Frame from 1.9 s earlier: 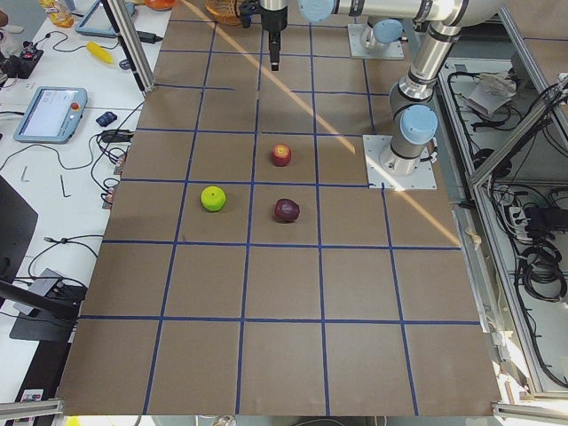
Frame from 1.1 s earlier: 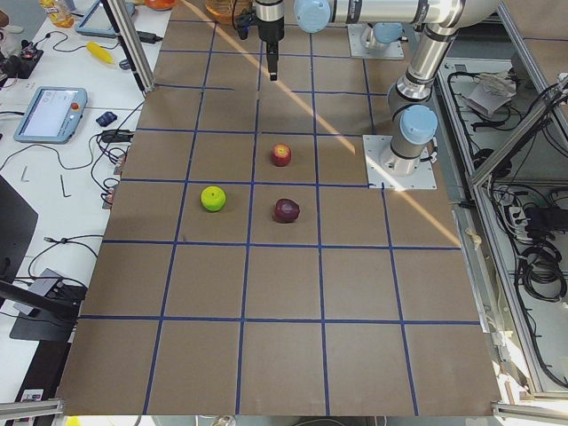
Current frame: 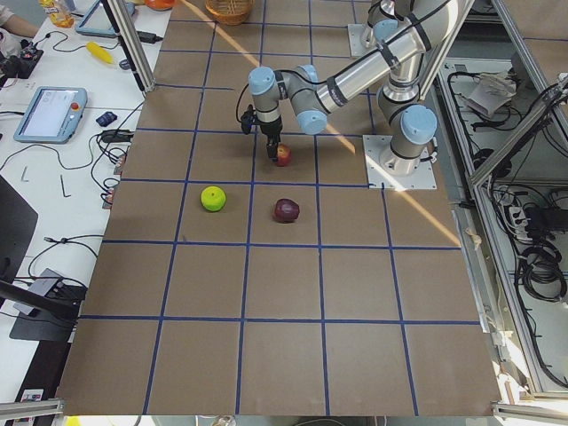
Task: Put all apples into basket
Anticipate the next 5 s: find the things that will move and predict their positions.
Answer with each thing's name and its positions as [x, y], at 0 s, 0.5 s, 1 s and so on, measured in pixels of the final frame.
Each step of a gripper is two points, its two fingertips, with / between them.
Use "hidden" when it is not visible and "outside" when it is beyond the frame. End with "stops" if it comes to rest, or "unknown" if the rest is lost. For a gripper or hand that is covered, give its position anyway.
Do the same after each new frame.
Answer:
red-yellow apple: [281, 155] [282, 157] [282, 158] [280, 153] [277, 148] [272, 131] [265, 106] [260, 86] [260, 86] hidden hidden
robot's left gripper: [276, 160]/[278, 143] [277, 167]/[279, 150] [275, 164]/[277, 146] [278, 166]/[280, 148] [278, 162]/[280, 147] [264, 132]/[262, 117] [259, 95]/[254, 82] [261, 93]/[256, 81] [255, 90]/[250, 74] [249, 104]/[247, 88] [263, 143]/[267, 124]
robot's right gripper: outside outside outside outside outside outside outside outside outside [266, 20]/[269, 8] [260, 50]/[264, 37]

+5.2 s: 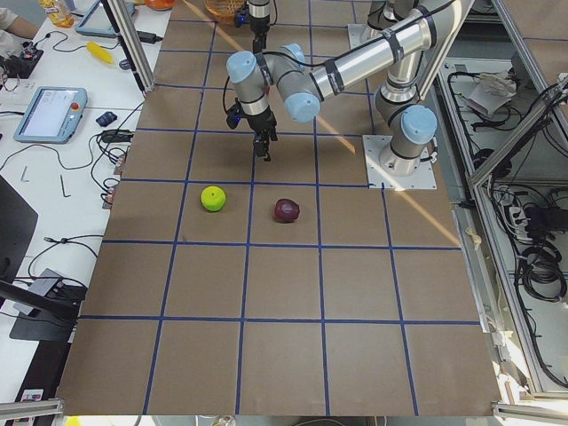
red-yellow apple: hidden [260, 86] [258, 79] [257, 70] [256, 66] hidden hidden hidden hidden hidden hidden
dark red apple: [287, 210] [287, 210] [288, 210] [289, 210] [286, 193] [277, 155] [267, 118] [265, 94] [264, 85] [261, 84] [258, 88]
robot's left gripper: [269, 162]/[275, 144] [277, 202]/[284, 180] [273, 217]/[283, 196] [279, 222]/[287, 200] [284, 218]/[290, 201] [271, 187]/[275, 171] [264, 135]/[262, 121] [264, 99]/[260, 86] [266, 98]/[262, 85] [260, 92]/[254, 75] [251, 95]/[244, 77]
robot's right gripper: [259, 64]/[264, 51] [259, 85]/[264, 72] [260, 94]/[265, 81] [260, 90]/[263, 80] [248, 53]/[252, 44] [238, 5]/outside outside outside outside outside outside

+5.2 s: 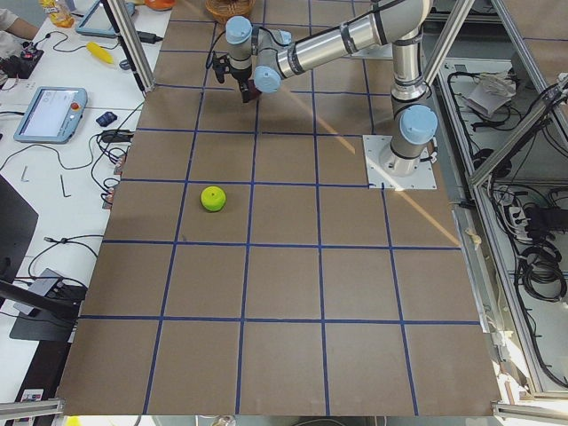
green apple: [213, 198] [213, 198] [213, 198] [213, 198] [213, 200] [213, 194] [221, 170] [237, 135] [253, 100] [261, 83] [262, 83]
robot's left gripper: [246, 101]/[241, 82] [233, 136]/[232, 116] [210, 180]/[217, 161] [208, 202]/[216, 182] [212, 211]/[219, 191] [212, 210]/[218, 193] [221, 178]/[226, 160] [243, 129]/[242, 114] [260, 96]/[258, 83] [266, 92]/[264, 77] [264, 81]/[262, 65]
robot's right gripper: outside [251, 29]/[255, 17] [257, 63]/[258, 50] [255, 82]/[257, 71] [256, 92]/[258, 80] [255, 96]/[256, 85] [248, 78]/[250, 67] [235, 15]/[239, 4] outside outside outside

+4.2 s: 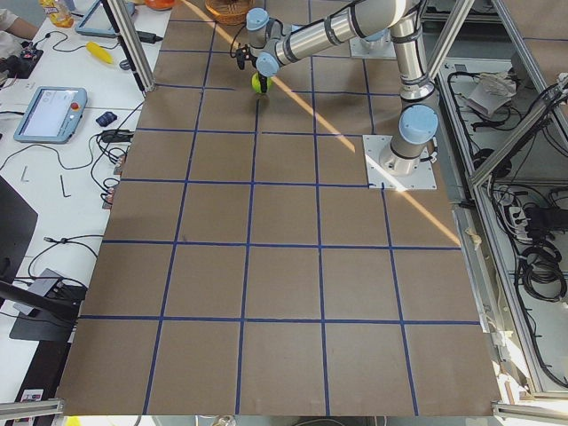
green apple: [261, 83] [262, 83] [262, 83] [263, 83] [263, 83] [263, 83] [263, 83] [262, 81] [258, 72] [254, 63] [251, 55]
robot's left gripper: [264, 92]/[262, 79] [264, 88]/[262, 73] [269, 73]/[267, 57] [287, 62]/[285, 45] [284, 68]/[283, 50] [283, 72]/[283, 55] stops
robot's right gripper: outside outside outside outside [235, 4]/outside [245, 46]/[250, 34] [252, 75]/[256, 62] [259, 86]/[263, 72] [261, 90]/[264, 77] [260, 88]/[263, 77] [246, 55]/[251, 45]

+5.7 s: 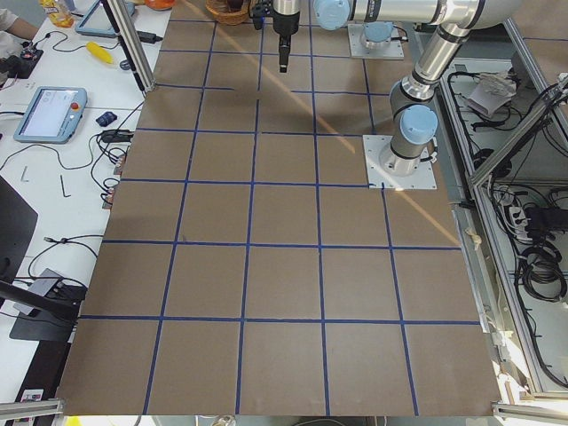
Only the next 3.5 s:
robot's right gripper: outside outside [232, 3]/outside outside outside outside outside outside

